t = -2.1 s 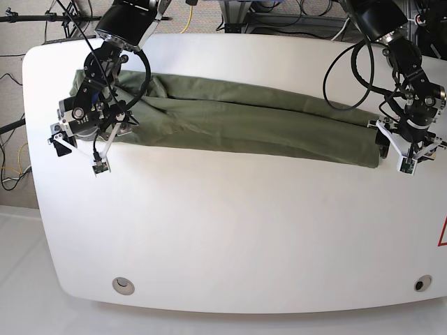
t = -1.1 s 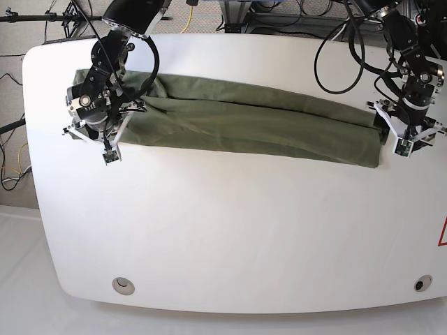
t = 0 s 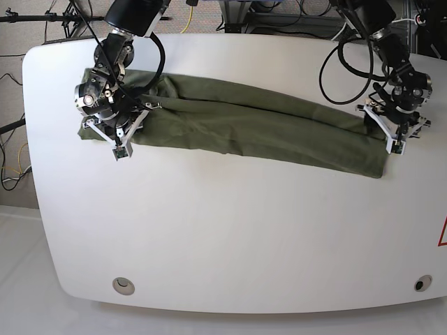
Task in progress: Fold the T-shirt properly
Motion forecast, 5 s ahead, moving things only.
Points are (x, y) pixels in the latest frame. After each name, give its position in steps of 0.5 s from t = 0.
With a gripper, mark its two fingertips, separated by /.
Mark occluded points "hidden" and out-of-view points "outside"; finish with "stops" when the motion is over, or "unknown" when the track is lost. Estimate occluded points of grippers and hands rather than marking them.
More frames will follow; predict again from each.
olive green T-shirt: (226, 120) (232, 124) (234, 123) (226, 112) (226, 113) (230, 119) (242, 114) (242, 110) stops
robot's left gripper: (395, 144)/(373, 140) (397, 152)/(375, 148) (411, 158)/(389, 153) (407, 168)/(385, 164) (411, 172)/(388, 168) (412, 173)/(389, 170) (401, 171)/(378, 168) (393, 164)/(371, 161) (400, 172)/(378, 169) (407, 161)/(384, 158) (407, 165)/(385, 161)
robot's right gripper: (141, 129)/(133, 131) (153, 146)/(150, 147) (146, 130)/(142, 131) (159, 125)/(155, 127) (156, 131)/(151, 132) (169, 140)/(164, 141) (191, 125)/(187, 127) (174, 129)/(170, 131) (166, 130)/(162, 132) (174, 123)/(170, 125) (179, 122)/(175, 124)

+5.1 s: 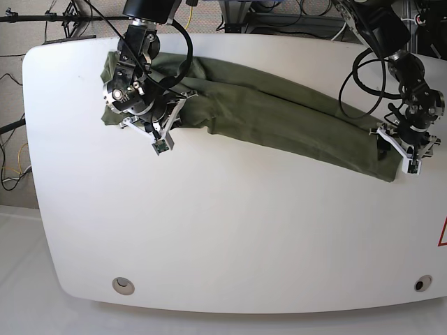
olive green T-shirt: (245, 110) (247, 109) (249, 107) (252, 109) (249, 112) (250, 115) (259, 111) (270, 105) stops
robot's left gripper: (406, 166)/(383, 163) (403, 161)/(381, 159) (408, 157)/(387, 156) (412, 155)/(391, 156) (400, 159)/(387, 159) (395, 161)/(392, 161) (412, 148)/(404, 147) (416, 166)/(413, 166) (403, 157)/(402, 157) (408, 158)/(408, 158) (430, 163)/(403, 159)
robot's right gripper: (179, 122)/(175, 124) (176, 121)/(172, 123) (174, 122)/(170, 124) (176, 126)/(172, 127) (172, 132)/(168, 133) (176, 136)/(172, 137) (171, 138)/(167, 140) (176, 141)/(171, 142) (176, 142)/(172, 143) (176, 147)/(172, 148) (191, 154)/(187, 155)

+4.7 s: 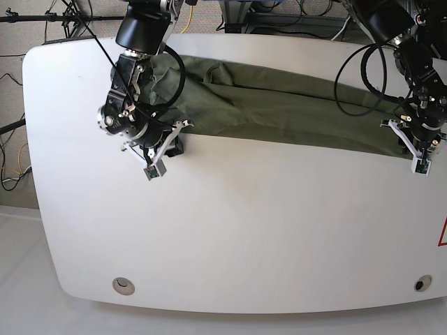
robot's left gripper: (418, 161)/(406, 158) (415, 144)/(401, 142) (410, 139)/(397, 138) (413, 136)/(393, 135) (403, 125)/(397, 124) (411, 129)/(391, 127) (419, 130)/(401, 130) (421, 130)/(405, 129) (426, 129)/(405, 128) (420, 129)/(399, 129) outside/(431, 151)
robot's right gripper: (181, 152)/(177, 153) (196, 152)/(192, 153) (191, 158)/(187, 159) (178, 163)/(174, 164) (186, 164)/(184, 165) (187, 155)/(185, 156) (181, 148)/(180, 149) (176, 151)/(175, 151) (182, 152)/(179, 153) (175, 155)/(172, 155) (173, 137)/(170, 137)

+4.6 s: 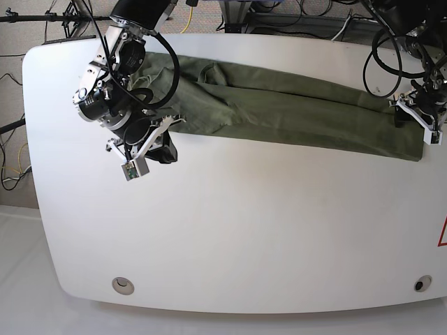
robot's left gripper: (422, 132)/(402, 131) outside/(432, 152) outside outside/(444, 144) outside/(435, 141) (441, 136)/(425, 144) (429, 143)/(413, 150) (425, 140)/(409, 146) (418, 141)/(411, 144) (410, 142)/(408, 142) (409, 140)/(407, 141)
robot's right gripper: (175, 159)/(172, 160) (174, 131)/(171, 132) (168, 109)/(165, 110) (166, 98)/(165, 98) (169, 98)/(169, 98) stops

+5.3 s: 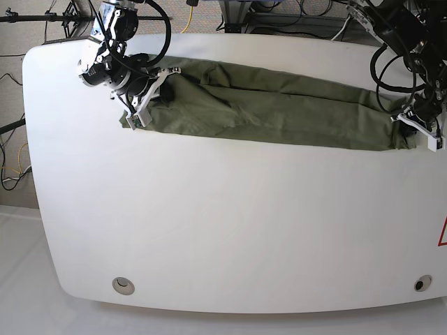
olive green T-shirt: (263, 104) (258, 103) (252, 103) (246, 104) (240, 104) (236, 104) (233, 103) (228, 104) stops
robot's left gripper: (408, 135)/(406, 136) (403, 134)/(400, 134) (385, 146)/(382, 146) (351, 153)/(349, 152) (307, 156)/(304, 154) (270, 147)/(268, 145) (242, 139)/(239, 137) (224, 134)/(222, 131) (213, 130)/(207, 123) (232, 137)/(212, 114) (229, 141)/(208, 116)

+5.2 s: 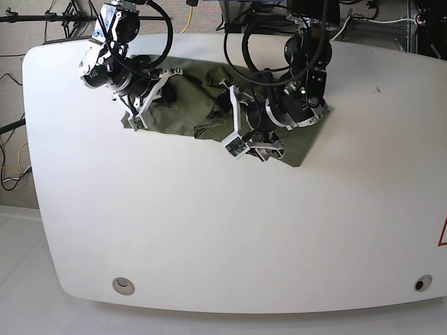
olive green T-shirt: (227, 105) (228, 106) (228, 106) (228, 105) (226, 105) (223, 105) (230, 105) (242, 108) (246, 109) stops
robot's left gripper: (233, 150)/(213, 125) (273, 152)/(252, 129) (287, 149)/(265, 127) (287, 150)/(265, 128) (279, 136)/(258, 117) (278, 137)/(257, 120) (292, 138)/(270, 122) (314, 141)/(291, 128) (319, 142)/(296, 128) stops
robot's right gripper: (172, 100)/(171, 100) (171, 100)/(171, 100) (171, 100)/(171, 100) (171, 100)/(171, 100) (171, 100)/(171, 100) (165, 107)/(165, 107) (174, 128)/(174, 128) (168, 123)/(143, 131) (168, 108)/(147, 115) (167, 93)/(148, 96) (164, 87)/(147, 89)

